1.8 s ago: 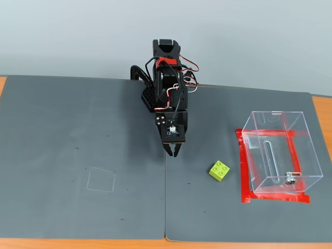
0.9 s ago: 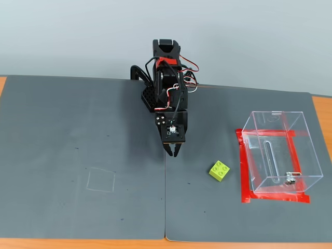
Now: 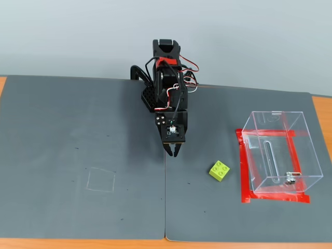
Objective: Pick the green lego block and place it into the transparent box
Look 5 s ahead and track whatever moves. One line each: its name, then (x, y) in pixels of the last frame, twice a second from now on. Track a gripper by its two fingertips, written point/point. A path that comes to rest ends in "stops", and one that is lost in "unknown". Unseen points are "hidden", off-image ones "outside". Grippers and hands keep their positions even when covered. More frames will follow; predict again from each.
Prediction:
gripper: (173, 157)/(173, 157) (173, 157)/(173, 157) (173, 157)/(173, 157) (173, 157)/(173, 157) (186, 153)/(186, 153) (196, 153)/(192, 154) (210, 160)/(202, 164) (216, 159)/(204, 167) (222, 155)/(211, 165) (225, 157)/(208, 169) (231, 161)/(214, 174)

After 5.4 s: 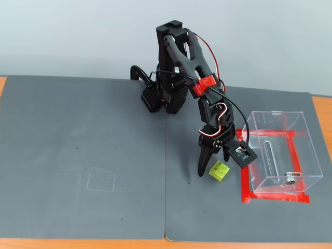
green lego block: (219, 171) (219, 171) (219, 171) (220, 170) (224, 169) (233, 165) (241, 159) (253, 147) (270, 132) (288, 116) (275, 131)
gripper: (225, 163)/(209, 176) (223, 165)/(207, 178) (225, 170)/(210, 182) (224, 170)/(216, 176) (226, 170)/(220, 175) (237, 169)/(231, 174) (247, 162)/(240, 167) (257, 150)/(251, 156) (277, 131)/(272, 138) (290, 117)/(288, 124) (288, 120)/(286, 127)

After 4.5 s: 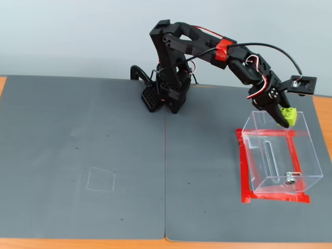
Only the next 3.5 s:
green lego block: (288, 116) (275, 131) (262, 145) (261, 149) stops
gripper: (290, 117)/(288, 124) (288, 120)/(286, 127) (288, 121)/(284, 134) (288, 124)/(284, 134) (248, 134)/(248, 134) (198, 150)/(197, 150) (173, 160)/(173, 160) (170, 158)/(170, 158)

